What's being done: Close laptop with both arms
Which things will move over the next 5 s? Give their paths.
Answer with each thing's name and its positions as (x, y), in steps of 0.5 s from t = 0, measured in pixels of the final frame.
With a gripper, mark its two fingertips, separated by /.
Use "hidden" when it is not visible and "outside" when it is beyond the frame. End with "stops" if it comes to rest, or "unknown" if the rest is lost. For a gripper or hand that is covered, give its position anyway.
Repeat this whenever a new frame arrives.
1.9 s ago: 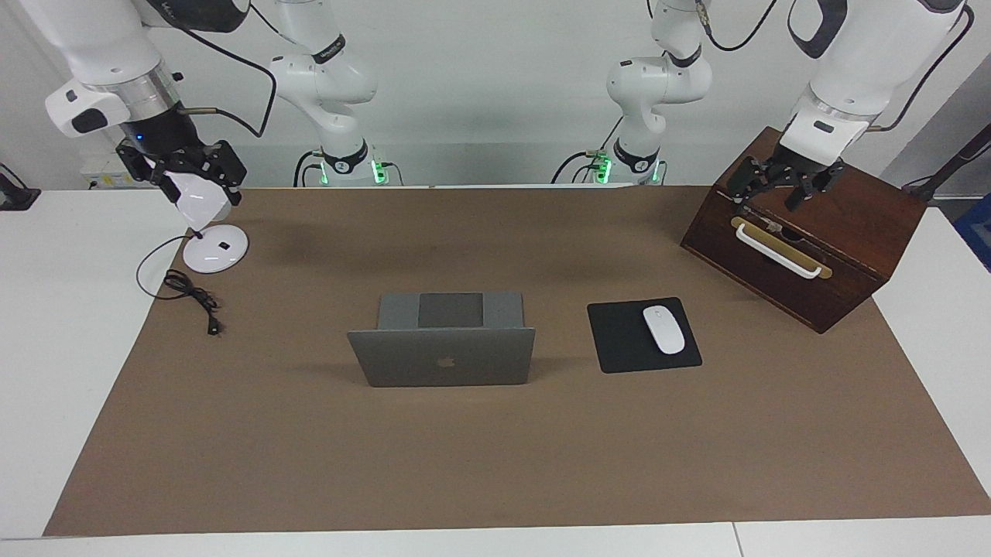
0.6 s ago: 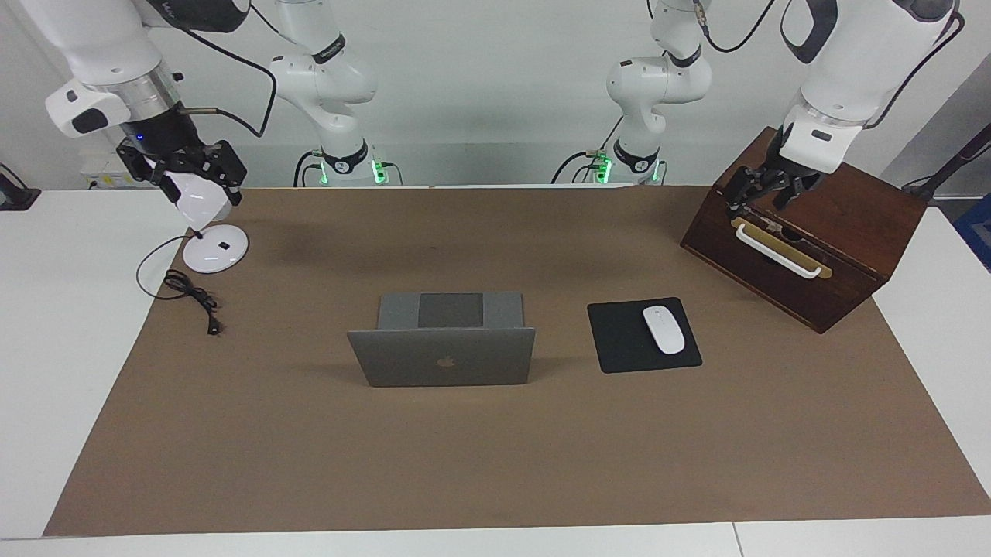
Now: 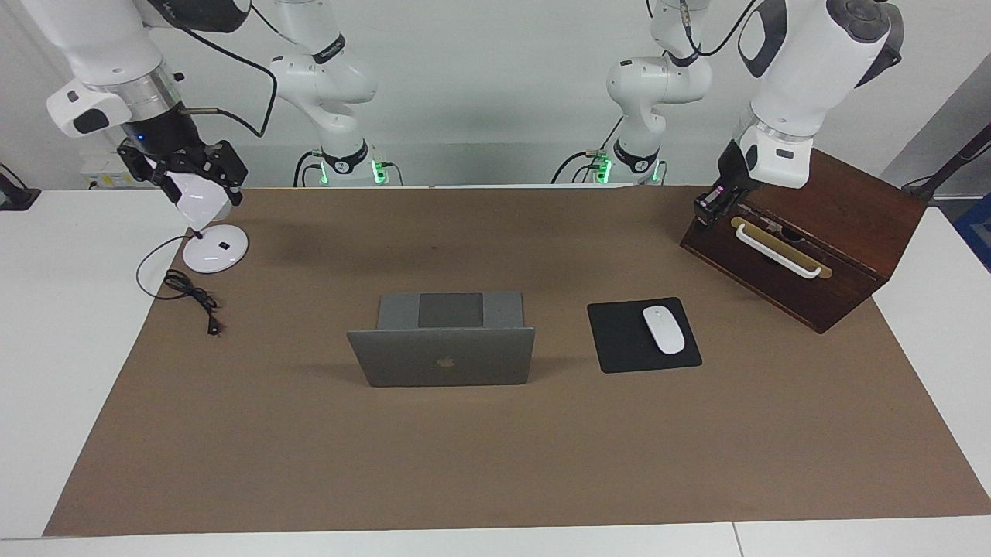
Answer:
robot's left gripper: (701, 230)/(705, 227) (662, 238)/(662, 237) (634, 247)/(634, 247) (606, 248)/(606, 248) (585, 258)/(585, 258) (554, 282)/(554, 282) (536, 290)/(536, 290) (522, 296)/(522, 296) (510, 301)/(510, 301) stops
robot's right gripper: (180, 199)/(236, 202) (176, 205)/(233, 208) (173, 231)/(231, 234) (175, 266)/(228, 268) (191, 320)/(240, 320) (232, 367)/(248, 367) (274, 375)/(274, 375) (355, 372)/(356, 372) (401, 364)/(401, 364) (414, 357)/(414, 357) (415, 364)/(415, 364)

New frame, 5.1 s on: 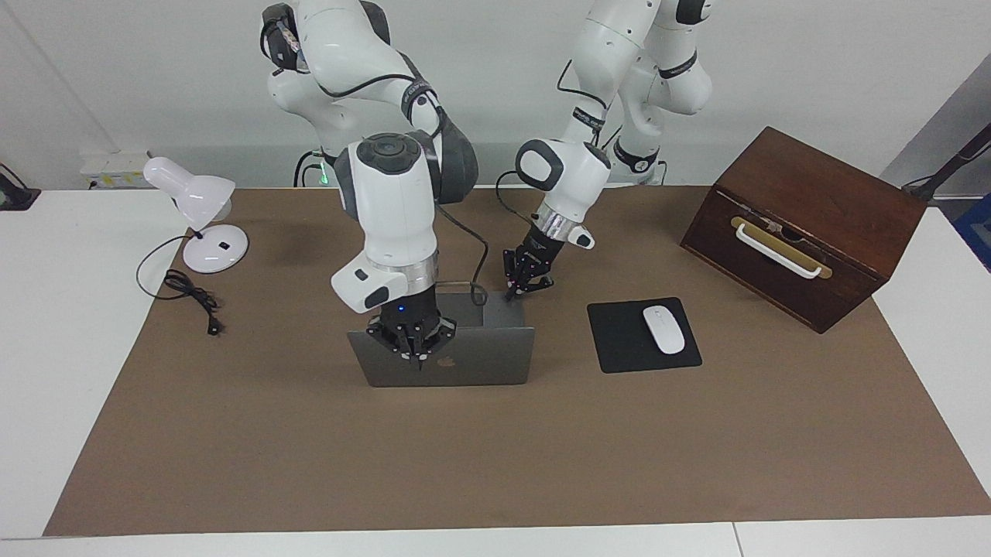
robot's right gripper: (416, 367)/(416, 367) (424, 364)/(425, 364) (433, 347)/(433, 347) (434, 332)/(435, 332) (424, 314)/(424, 314) (418, 305)/(419, 305) stops

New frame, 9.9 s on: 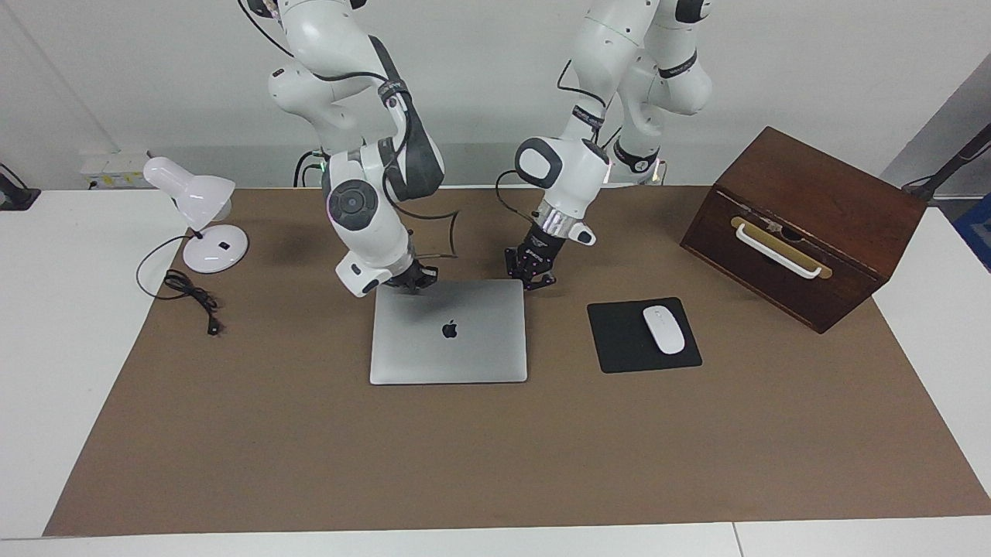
robot's left gripper: (512, 300)/(512, 300) (513, 300)/(513, 300) (525, 305)/(524, 305) (533, 307)/(533, 307) (566, 321)/(566, 321) (609, 342)/(609, 342) (665, 368)/(664, 368) (700, 379)/(700, 379) (737, 357)/(737, 357) (729, 293)/(729, 293) (731, 257)/(737, 250)
robot's right gripper: (415, 290)/(415, 290) (411, 287)/(411, 287) (390, 284)/(390, 284) (321, 272)/(321, 272) (263, 246)/(264, 246) (239, 226)/(240, 226) (213, 211)/(256, 211) (195, 193)/(255, 195) (204, 184)/(262, 186) stops

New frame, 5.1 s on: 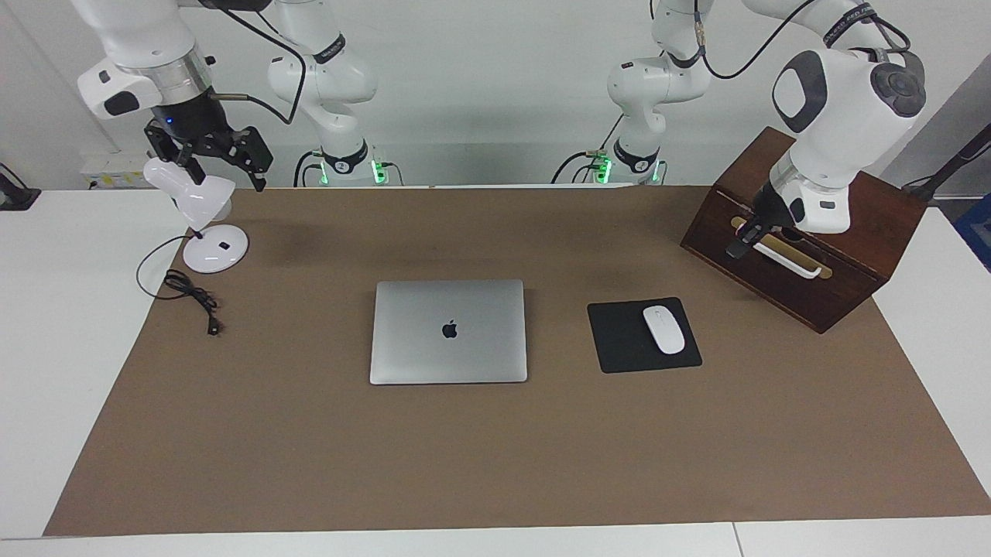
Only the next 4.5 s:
robot's left gripper: (728, 258)/(739, 246) (722, 266)/(746, 241) (722, 243)/(759, 229) (724, 227)/(768, 218) (717, 225)/(762, 218) (720, 226)/(765, 219) (724, 224)/(769, 216) (723, 208)/(769, 200) stops

